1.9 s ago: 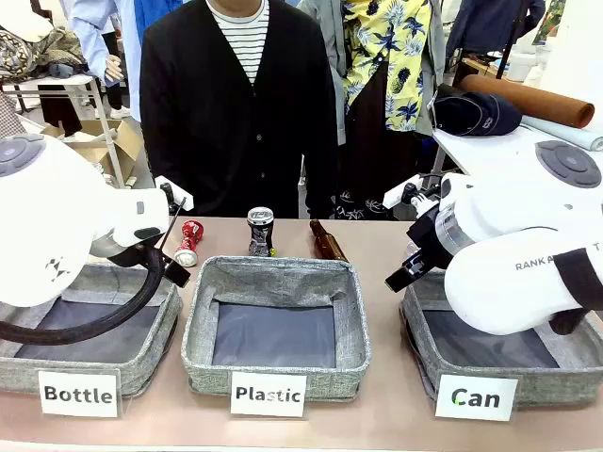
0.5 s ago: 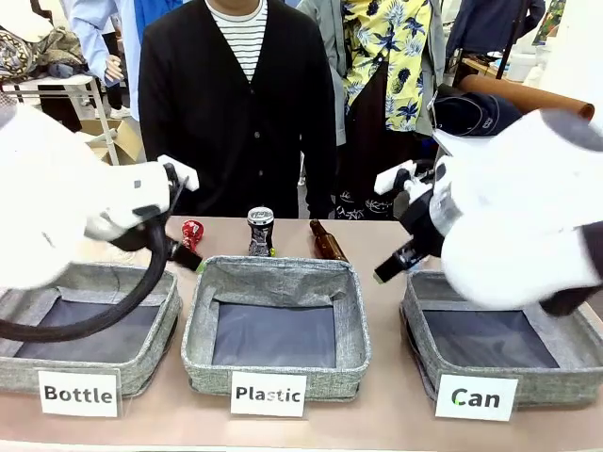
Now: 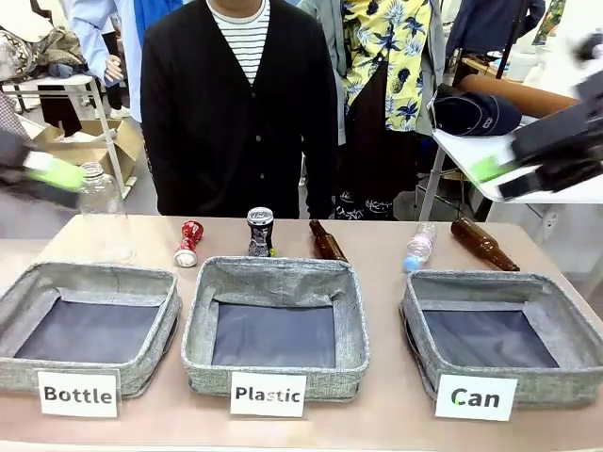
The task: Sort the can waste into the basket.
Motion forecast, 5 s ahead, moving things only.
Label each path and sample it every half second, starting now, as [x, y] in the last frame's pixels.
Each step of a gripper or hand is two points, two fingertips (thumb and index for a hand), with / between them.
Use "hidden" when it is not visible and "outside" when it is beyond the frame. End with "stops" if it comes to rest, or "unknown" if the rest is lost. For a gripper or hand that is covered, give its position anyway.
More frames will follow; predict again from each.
large clear plastic bottle: [106, 214] [106, 214] [106, 214] [107, 214] [141, 180] [214, 226] [295, 294] [303, 337] [284, 336] [276, 336] [276, 336]
hand on the left: outside [201, 212]/[190, 221] [118, 170]/[80, 174] [121, 176]/[80, 181] [156, 134]/[124, 138] [213, 163]/[192, 172] [275, 214]/[264, 230] [285, 227]/[281, 239] [253, 199]/[253, 210] [241, 191]/[245, 199] [241, 194]/[247, 200]
hand on the right: outside outside outside outside outside outside outside outside outside [460, 205]/[469, 204] [463, 229]/[484, 223]
robot's left gripper: [58, 181]/[66, 203] outside outside [22, 184]/[9, 214] outside outside outside [20, 181]/[15, 212] outside [26, 189]/[20, 215] [184, 195]/[163, 192]
robot's right gripper: [515, 190]/[495, 164] outside outside outside stops

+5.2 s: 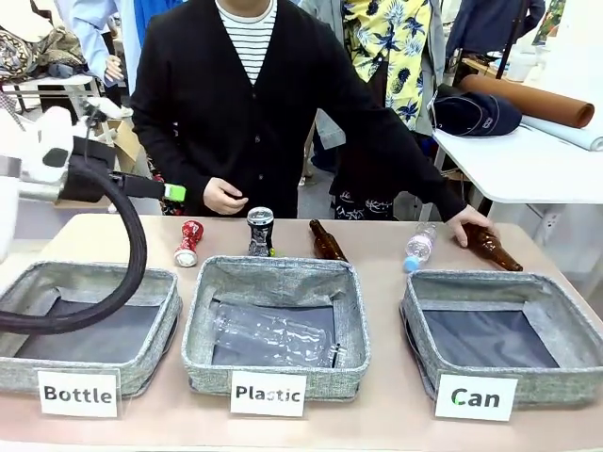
brown glass bottle: [487, 245] [398, 216] [309, 186] [220, 157] [163, 184] [103, 262] [119, 320] [123, 327] stops
hand on the left: [241, 194]/[247, 200] [238, 179]/[239, 190] [235, 163]/[232, 180] [232, 148]/[224, 170] [183, 178]/[155, 197] [130, 260]/[74, 270] [134, 312]/[86, 321] [137, 279]/[117, 288] [173, 226]/[166, 231] [200, 212]/[195, 218] [227, 198]/[224, 205]
hand on the right: [464, 245]/[495, 235] [387, 213]/[407, 212] [309, 182]/[319, 190] [232, 151]/[231, 167] [237, 160]/[238, 178] [256, 174]/[250, 198] outside outside outside outside outside
robot's left gripper: [180, 193]/[158, 186] [189, 197]/[167, 189] [196, 222]/[196, 197] [96, 204]/[99, 183] outside outside outside outside outside [96, 166]/[106, 137] [140, 207]/[136, 184]

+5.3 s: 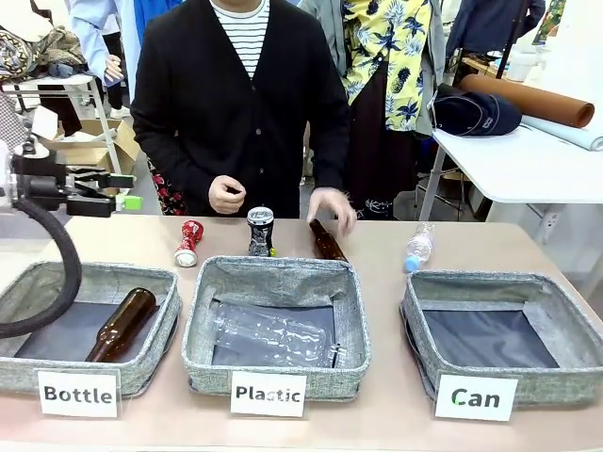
brown glass bottle: [329, 247] [332, 239] [309, 197] [224, 170] [175, 184] [79, 272] [54, 323] [61, 331] [71, 332] [78, 333] [78, 333]
small plastic bottle with blue cap: [419, 247] [419, 247] [419, 247] [419, 247] [419, 247] [419, 247] [419, 247] [419, 247] [419, 247] [418, 241] [411, 215]
hand on the left: [243, 189]/[241, 197] [241, 191]/[240, 199] [238, 183]/[233, 194] [222, 151]/[200, 182] [185, 166]/[160, 195] [92, 273]/[39, 294] [57, 323]/[2, 324] [54, 271]/[21, 269] [193, 189]/[192, 198] [234, 195]/[234, 202] [238, 194]/[237, 201]
hand on the right: [309, 220]/[341, 233] [312, 231]/[344, 235] [293, 191]/[323, 196] [230, 153]/[237, 172] [216, 156]/[225, 176] [247, 176]/[248, 198] outside outside [365, 198]/[370, 205] [398, 244]/[431, 243] [388, 210]/[425, 217]
robot's left gripper: [140, 205]/[135, 182] [186, 210]/[168, 189] [196, 216]/[180, 196] [37, 203]/[30, 183] outside outside outside outside outside [124, 224]/[112, 197] [186, 235]/[173, 205]

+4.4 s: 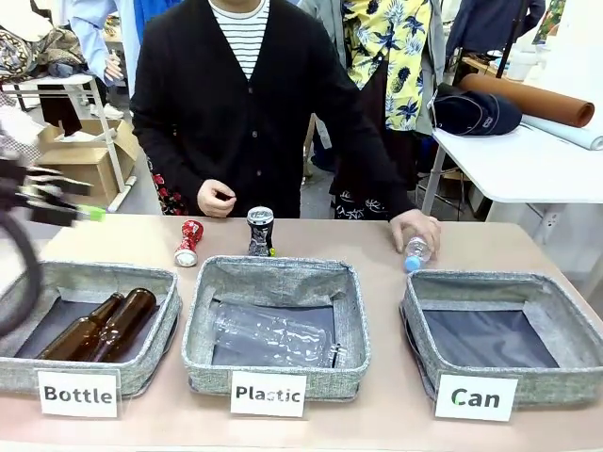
brown glass bottle: [123, 327] [123, 327] [123, 327] [123, 327] [123, 327] [123, 327] [123, 327] [114, 326] [99, 326] [93, 326] [92, 326]
brown glass bottle: [78, 333] [78, 333] [78, 333] [78, 333] [78, 333] [78, 333] [78, 333] [71, 333] [58, 331] [51, 331] [50, 331]
small plastic bottle with blue cap: [419, 247] [413, 220] [373, 217] [309, 272] [299, 312] [299, 317] stops
hand on the right: [400, 250]/[432, 249] [390, 216]/[427, 222] [358, 204]/[382, 218] [308, 242]/[307, 260] [306, 250]/[300, 264] [361, 211]/[374, 217] [382, 209]/[404, 214] outside outside outside outside
robot's left gripper: [95, 213]/[84, 188] [186, 234]/[174, 204] [175, 238]/[163, 208] [175, 222]/[177, 195] [106, 241]/[116, 208] [147, 227]/[154, 197] [220, 229]/[223, 202] [248, 250]/[249, 225] [257, 245]/[260, 222] [269, 236]/[270, 234] [270, 239]/[271, 235]

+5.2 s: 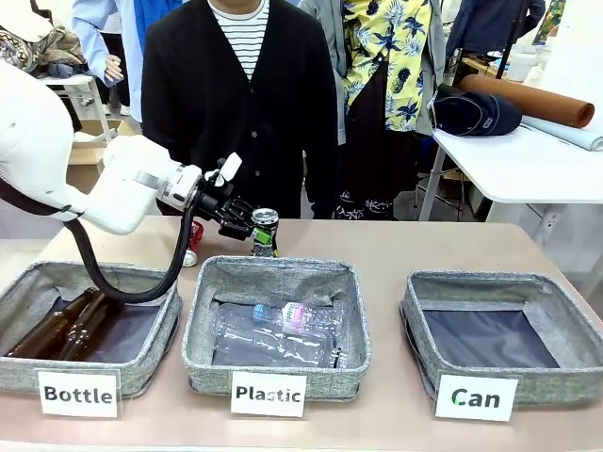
crushed black soda can: [265, 234] [196, 239] [127, 244] [223, 244] [360, 242] [497, 241] [517, 271] [501, 283] [471, 341] [484, 356] [497, 356]
robot's left gripper: [267, 241]/[270, 231] [226, 203]/[232, 193] [118, 241]/[131, 225] [124, 239]/[138, 223] [299, 217]/[318, 196] [500, 250]/[513, 233] [530, 295]/[541, 279] [508, 281]/[527, 251] [508, 277]/[531, 242] [476, 252]/[494, 221] [340, 195]/[350, 172]

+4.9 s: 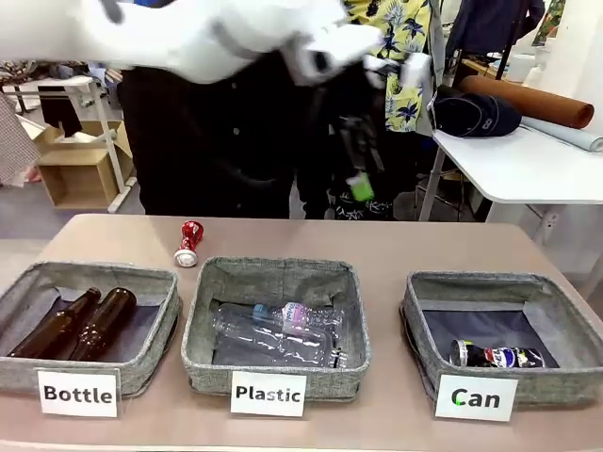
robot's left gripper: [369, 200]/[381, 176] [220, 228]/[225, 208] [17, 277]/[46, 272] [6, 267]/[37, 266] [5, 270]/[36, 268] [51, 239]/[66, 239] [173, 198]/[147, 205] [179, 210]/[150, 218] [202, 217]/[166, 226] [199, 236]/[162, 243] [212, 244]/[175, 251]
robot's right gripper: outside [590, 207]/[559, 163] [493, 235]/[483, 185] [491, 248]/[480, 197] stops

